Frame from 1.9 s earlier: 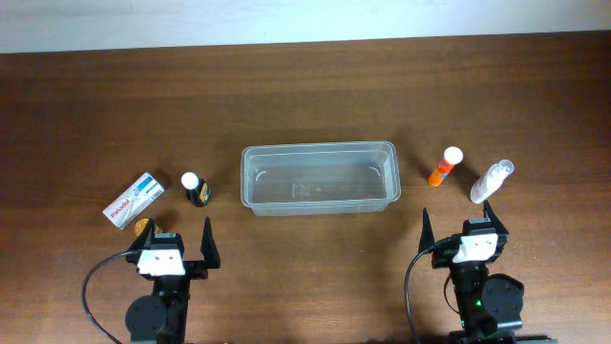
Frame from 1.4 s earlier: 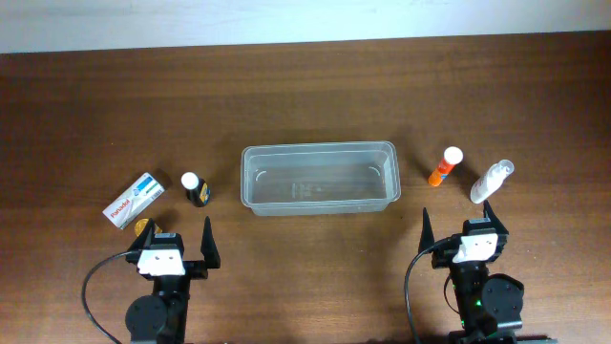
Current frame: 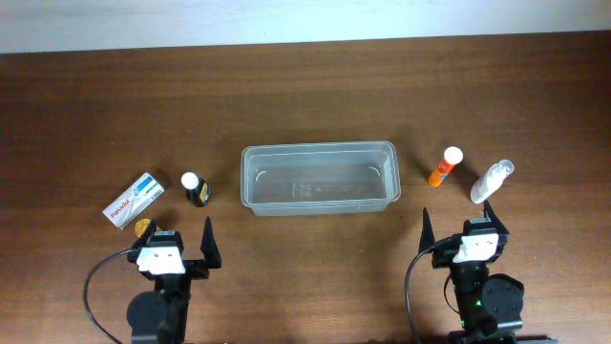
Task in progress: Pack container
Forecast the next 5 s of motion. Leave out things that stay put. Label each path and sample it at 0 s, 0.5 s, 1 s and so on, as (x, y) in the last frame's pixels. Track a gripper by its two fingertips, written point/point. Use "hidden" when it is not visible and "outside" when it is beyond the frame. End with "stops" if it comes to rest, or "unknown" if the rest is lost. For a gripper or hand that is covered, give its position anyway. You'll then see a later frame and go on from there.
orange tube with white cap: (445, 167) (445, 167) (445, 167) (445, 167) (445, 167) (445, 167) (447, 172) (425, 137) (386, 142) (379, 152) (379, 156)
left gripper: (153, 219)/(208, 217) (153, 209)/(207, 204) (139, 153)/(189, 141) (137, 146)/(185, 128) (137, 143)/(186, 125) (137, 142)/(185, 123) (137, 141)/(184, 122) (136, 139)/(183, 119) stops
right gripper: (425, 207)/(486, 200) (430, 200)/(488, 198) (446, 153)/(498, 161) (451, 136)/(495, 149) (438, 146)/(479, 158) (439, 157)/(463, 163) (442, 158)/(462, 164) (416, 128)/(438, 132) (376, 138)/(397, 137) (368, 150)/(389, 147) (394, 153)/(421, 157)

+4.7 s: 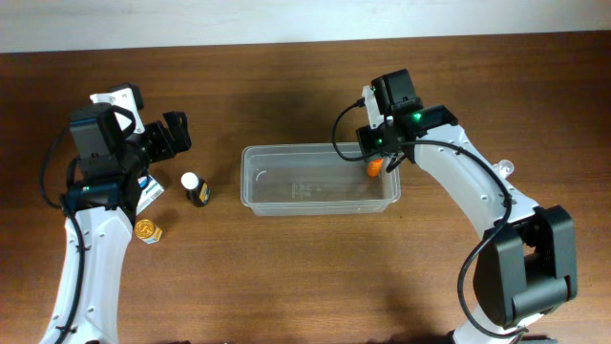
orange tube with white cap: (379, 156) (379, 156) (379, 157) (379, 157) (379, 157) (379, 157) (379, 157) (375, 158) (368, 160) (355, 170) (341, 179)
white bottle with clear cap: (491, 183) (491, 183) (491, 183) (491, 183) (491, 183) (490, 181) (467, 154) (428, 149) (389, 170) (380, 176) (371, 181)
right gripper: (368, 154)/(390, 150) (411, 152)/(443, 161) (454, 149)/(496, 172) (480, 152)/(523, 180) (479, 163)/(510, 183) (481, 164)/(507, 181) (459, 142)/(485, 155) (420, 139)/(445, 146) (380, 158)/(404, 160) (374, 163)/(398, 164) (368, 168)/(392, 168)

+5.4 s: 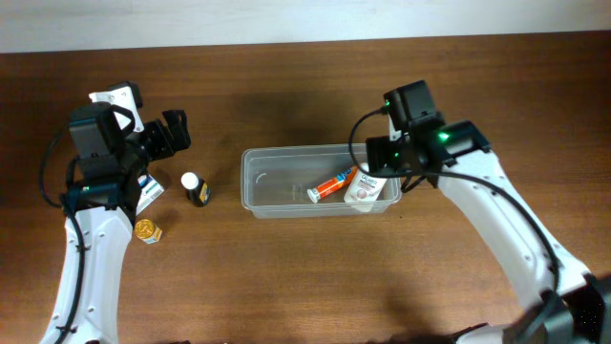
white bottle with clear cap: (368, 182) (368, 181) (368, 181) (367, 181) (366, 181) (366, 181) (365, 181) (360, 181) (351, 183) (349, 186) (347, 188)
small dark bottle with white cap: (196, 190) (196, 190) (196, 190) (196, 190) (217, 169) (252, 133) (272, 160) (264, 169) (261, 167) stops
left gripper: (136, 136)/(183, 115) (137, 153)/(183, 135) (167, 186)/(207, 175) (177, 188)/(202, 179) (202, 167)/(221, 160) (237, 132)/(257, 126) (259, 153)/(282, 156) (252, 158)/(283, 165) (226, 161)/(269, 168) (170, 171)/(213, 174) (115, 182)/(158, 180)
right gripper: (368, 161)/(404, 163) (447, 144)/(485, 168) (450, 153)/(487, 174) stops

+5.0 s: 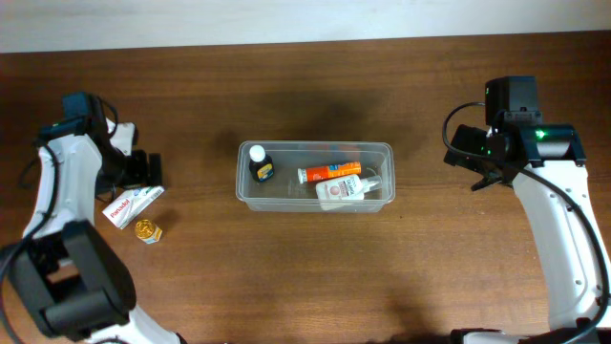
white Panadol box: (134, 201) (129, 202) (126, 204) (128, 204) (134, 205) (130, 189) (143, 148) (253, 118) (304, 148) (291, 177) (284, 195)
left gripper: (115, 182)/(158, 180) (115, 189)/(157, 189) (115, 195)/(156, 196) (109, 187)/(150, 187) (119, 193)/(155, 197) (117, 179)/(144, 182) (127, 138)/(154, 142) (235, 107)/(257, 122) (288, 132)/(310, 148) (273, 135)/(302, 154) (212, 118)/(254, 135)

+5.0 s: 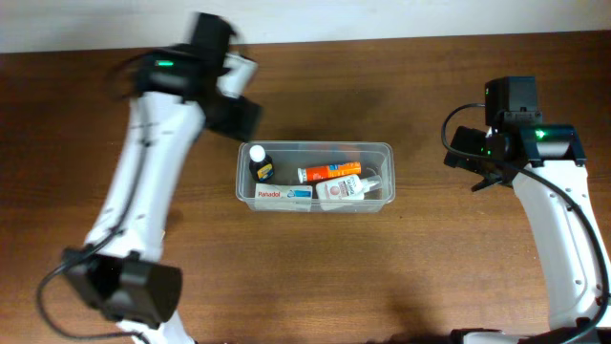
small jar with gold lid: hidden (151, 231) (151, 231) (151, 231) (157, 228) (164, 218) hidden hidden (282, 166) (286, 173) (287, 174)
left gripper: (212, 118)/(254, 135) (148, 163)/(194, 153) (131, 235)/(176, 212) (135, 237)/(177, 216) (146, 230)/(168, 220) (151, 220)/(172, 209) (213, 138)/(235, 139) (264, 148)/(284, 154) (270, 161)/(289, 165) (250, 129)/(288, 137) (176, 107)/(221, 104)
right gripper: (448, 158)/(487, 177) (448, 158)/(487, 177) (448, 158)/(487, 177) (448, 158)/(487, 177) (448, 158)/(487, 177) (448, 158)/(487, 177) (448, 158)/(487, 177) (448, 158)/(487, 177) (448, 158)/(487, 177) (444, 145)/(485, 165) (426, 109)/(472, 123)

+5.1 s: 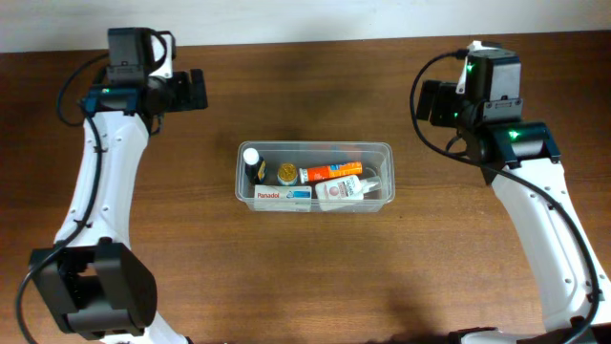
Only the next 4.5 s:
left gripper: (158, 103)/(204, 97) (130, 114)/(178, 105) (110, 141)/(164, 128) (124, 170)/(176, 161) stops
right gripper: (422, 101)/(469, 113) (431, 114)/(481, 125) (454, 147)/(511, 157) (456, 166)/(512, 175) (440, 174)/(495, 181) (432, 190)/(490, 191) (424, 212)/(485, 204) stops

